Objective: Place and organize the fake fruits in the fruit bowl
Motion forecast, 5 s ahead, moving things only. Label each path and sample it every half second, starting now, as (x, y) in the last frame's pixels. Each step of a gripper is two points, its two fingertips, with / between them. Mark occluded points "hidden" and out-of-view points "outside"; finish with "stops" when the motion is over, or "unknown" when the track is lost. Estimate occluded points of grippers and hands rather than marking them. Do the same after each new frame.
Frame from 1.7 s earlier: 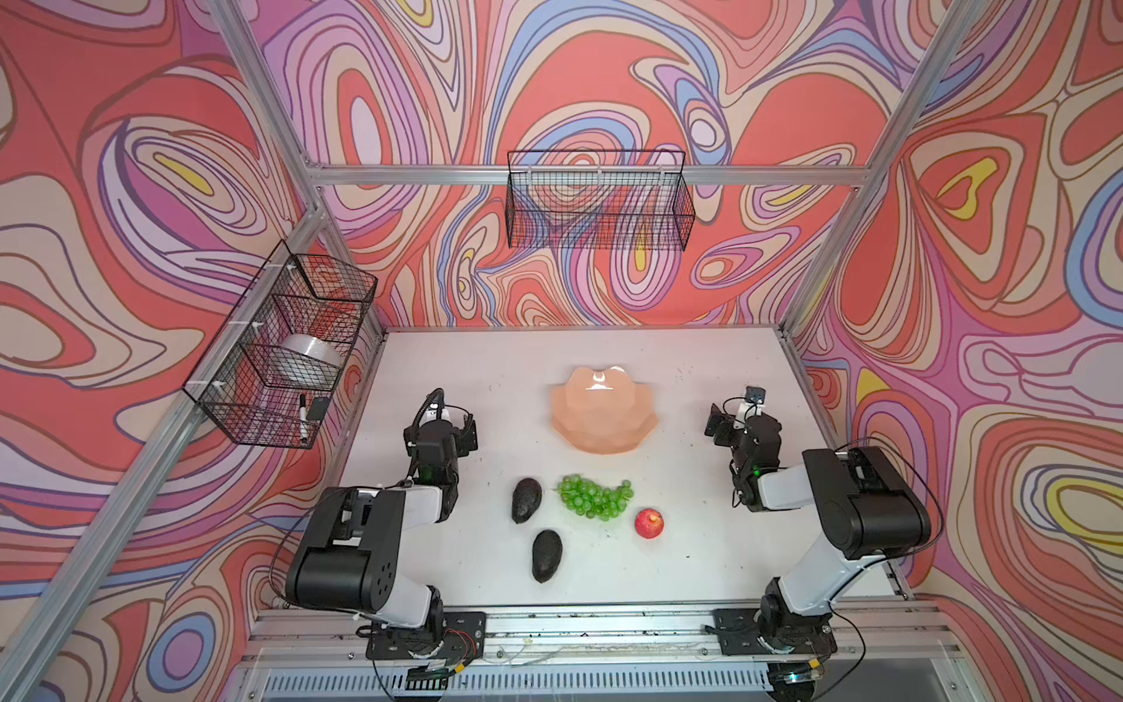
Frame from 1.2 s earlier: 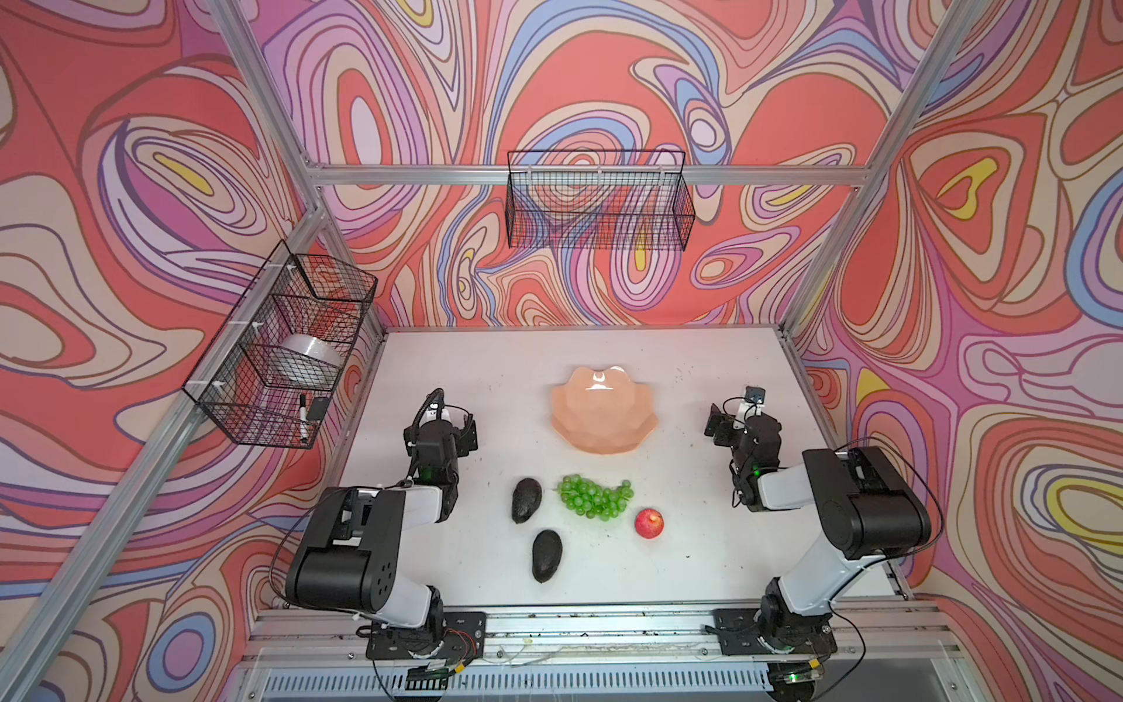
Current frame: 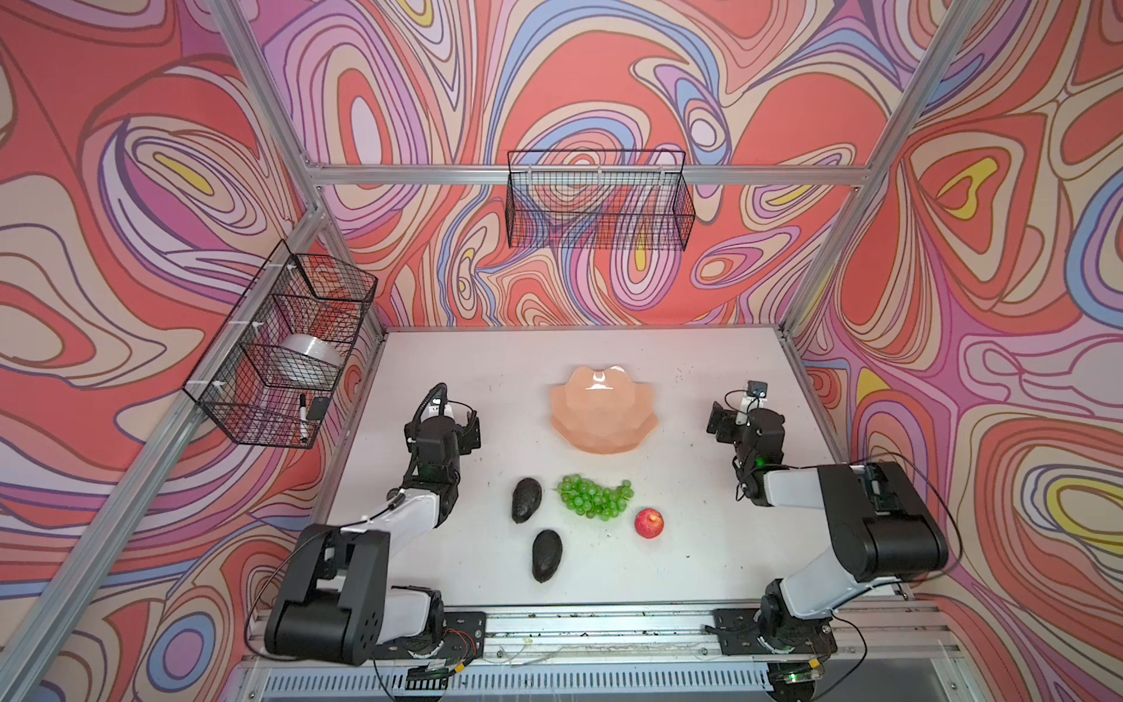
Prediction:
red apple: (649, 523) (649, 523) (649, 523) (649, 523) (649, 523) hidden hidden hidden hidden (602, 416) (602, 416)
robot's left gripper: (422, 417)/(467, 413) (405, 382)/(453, 365) (383, 420)/(436, 402) (379, 425)/(432, 407) (376, 428)/(430, 409) (373, 429)/(426, 410) (369, 430)/(423, 410) (369, 430)/(423, 410) (370, 431)/(423, 411) (432, 468)/(474, 452) (491, 533)/(533, 528)
robot's right gripper: (715, 403)/(754, 408) (710, 367)/(745, 381) (653, 471)/(690, 474) (633, 509)/(671, 511) (637, 517)/(659, 519) (626, 434)/(649, 434) (594, 393)/(614, 390) (589, 416)/(607, 412) (587, 415)/(612, 410) (598, 379)/(635, 380) (637, 396)/(676, 404)

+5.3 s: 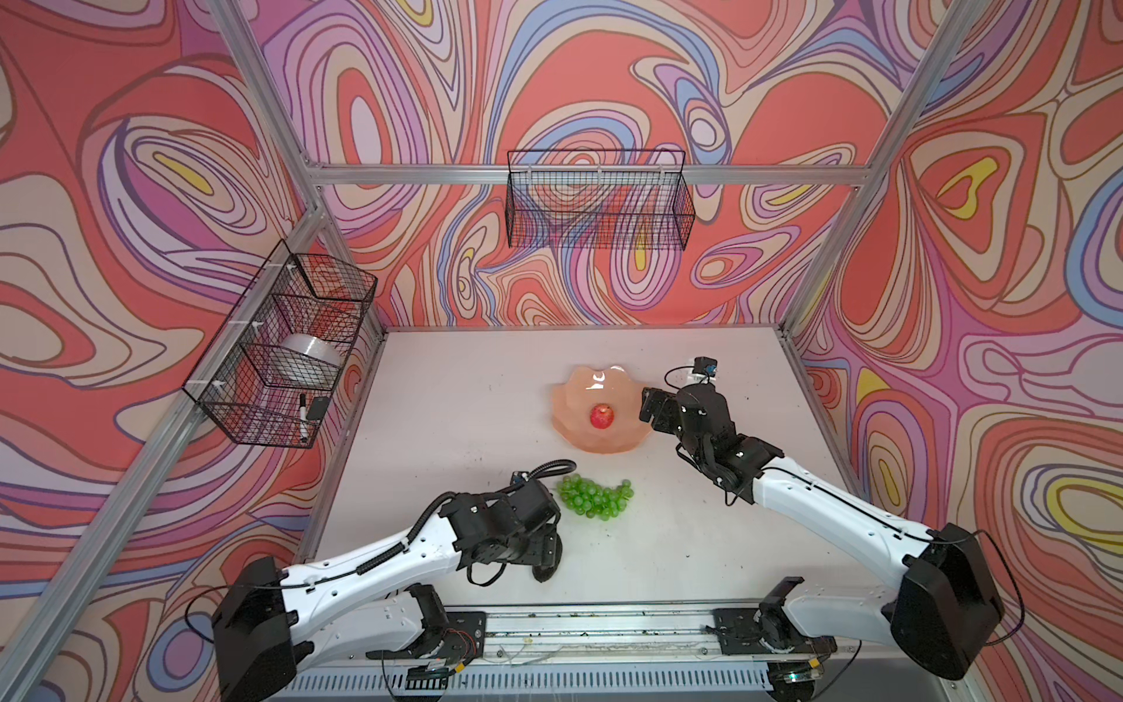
dark avocado: (547, 555) (552, 511) (557, 467) (566, 428) (584, 413) stops
dark avocado: hidden hidden hidden (526, 500) (526, 500) (526, 500) (526, 500) (526, 500) (526, 500) (526, 500) (532, 474)
robot's left gripper: (507, 545)/(551, 547) (526, 550)/(561, 554) (542, 519)/(567, 524) (559, 413)/(582, 415) (575, 405)/(596, 407) (571, 407)/(592, 408) (568, 416)/(595, 416) (556, 391)/(591, 390) (494, 484)/(534, 481) (500, 502)/(539, 497) (514, 486)/(538, 483)
robot's right gripper: (645, 390)/(684, 399) (649, 391)/(689, 400) (651, 394)/(691, 404) (658, 393)/(698, 403) (667, 402)/(709, 412) stops

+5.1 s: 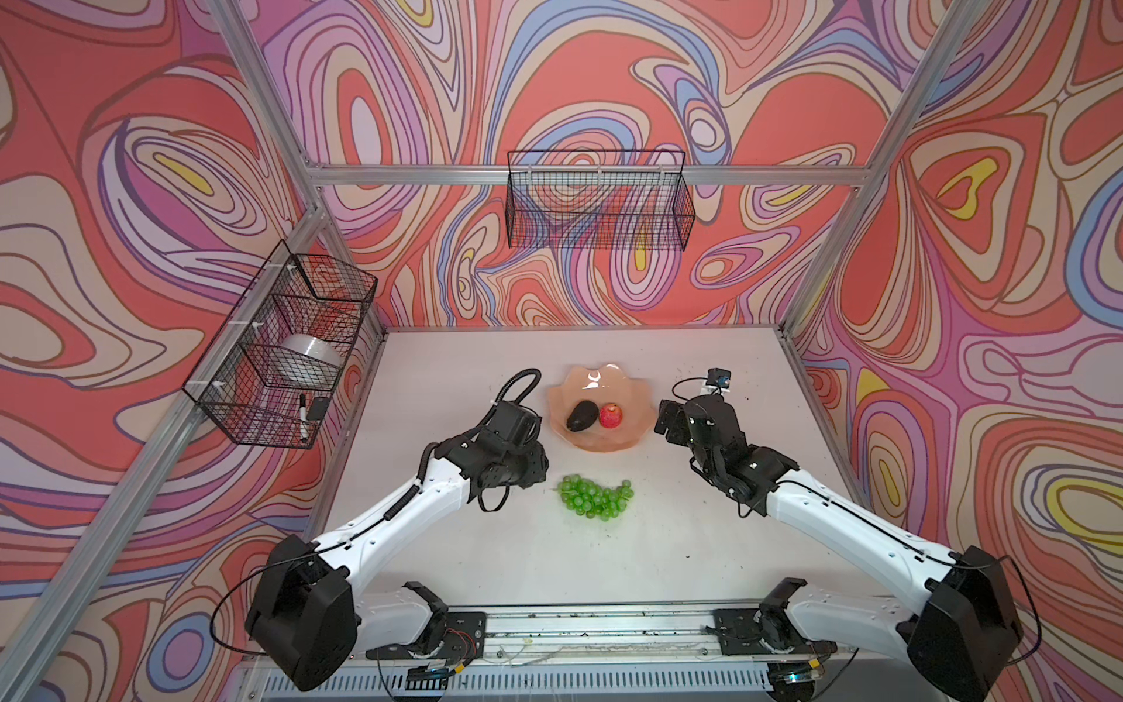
dark avocado: (533, 467) (570, 411) hidden (607, 415) stops
robot's left gripper: (521, 468)/(545, 465) (569, 403)/(592, 405) (594, 410)/(615, 414) (600, 416)/(621, 421) (596, 410)/(622, 417) (567, 377)/(600, 382) (452, 426)/(502, 418) (423, 442)/(471, 423) stops
robot's right gripper: (662, 402)/(704, 411) (670, 402)/(712, 412) (673, 405)/(716, 415) (673, 405)/(716, 415) (672, 407)/(715, 416) (662, 410)/(704, 415) (582, 466)/(612, 443) (564, 497)/(588, 468) (561, 502)/(583, 473) (561, 500)/(576, 482) (559, 490)/(568, 481)

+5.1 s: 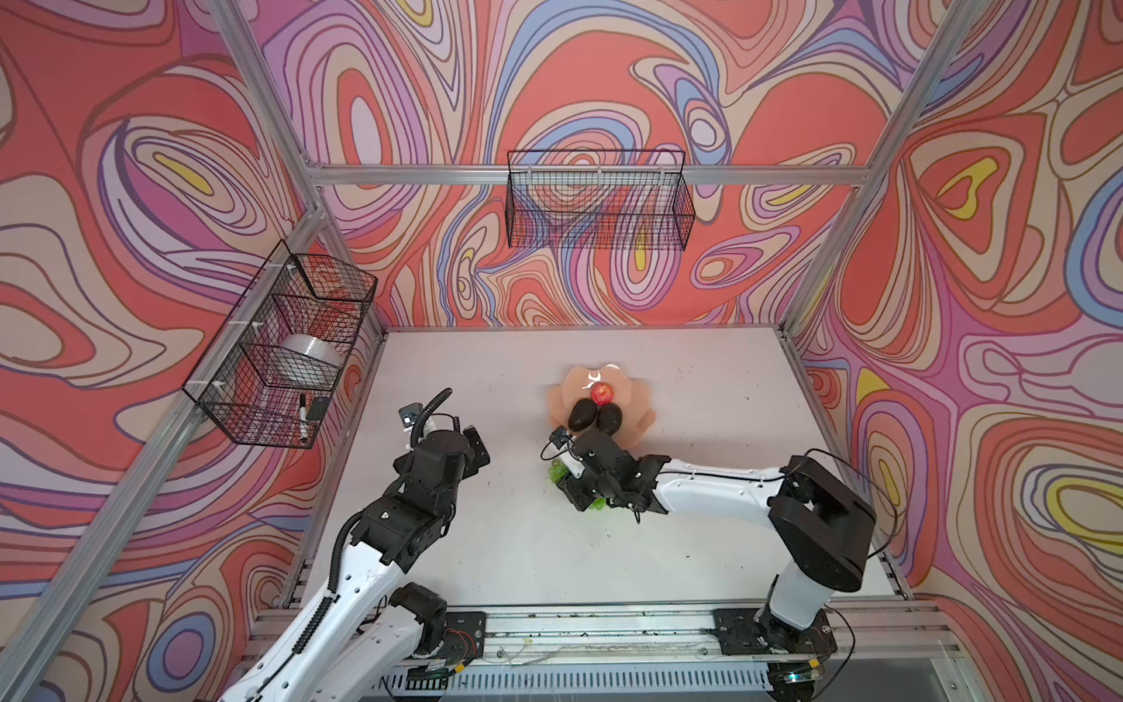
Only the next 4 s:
bunch of green grapes: (583, 486) (607, 433) (633, 384) (626, 398) stops
robot's left gripper: (423, 449)/(471, 429) (421, 450)/(469, 431) (420, 451)/(468, 432) (419, 452)/(468, 433) (418, 452)/(467, 433) (399, 460)/(448, 438) (395, 469)/(442, 455) (416, 434)/(459, 427) (419, 420)/(462, 414)
robot's right gripper: (558, 483)/(566, 475) (585, 421)/(594, 418) (614, 367)/(621, 367) (609, 378)/(619, 380) (599, 357)/(628, 361) (639, 385)/(674, 383) (718, 411)/(762, 418) (727, 413)/(768, 423) (717, 408)/(757, 414)

